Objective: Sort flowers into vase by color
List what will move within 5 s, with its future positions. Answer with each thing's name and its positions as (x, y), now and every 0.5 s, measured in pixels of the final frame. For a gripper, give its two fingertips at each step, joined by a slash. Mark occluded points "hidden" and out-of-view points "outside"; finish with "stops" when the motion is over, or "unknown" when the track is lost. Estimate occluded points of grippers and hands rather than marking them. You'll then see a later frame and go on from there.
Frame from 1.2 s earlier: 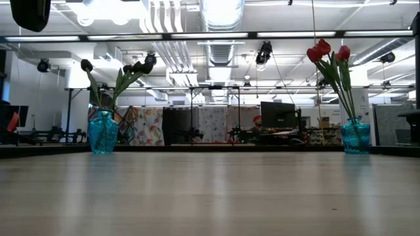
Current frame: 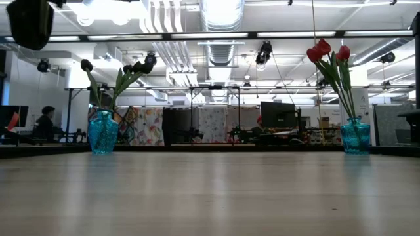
robot's left gripper: outside (146, 26)/(150, 18) (132, 2)/outside outside (129, 24)/(129, 23) (108, 25)/(108, 25) (104, 33)/(104, 33) (105, 48)/(105, 48) (104, 54)/(104, 54) stops
robot's right gripper: outside outside outside outside outside outside outside (292, 5)/(292, 5) (318, 33)/(318, 34) (333, 36)/(333, 36) (343, 34)/(343, 34)

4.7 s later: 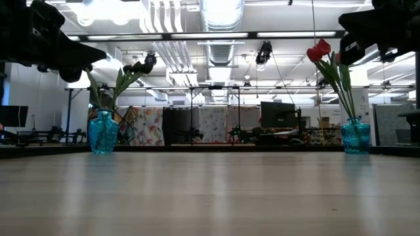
robot's left gripper: (103, 55)/(103, 55) (102, 55)/(102, 55) (101, 54)/(101, 53) (102, 61)/(102, 61) (103, 64)/(103, 64) (103, 67)/(103, 66) stops
robot's right gripper: (337, 36)/(337, 36) (345, 35)/(345, 35) (338, 64)/(338, 64) (331, 83)/(331, 83) stops

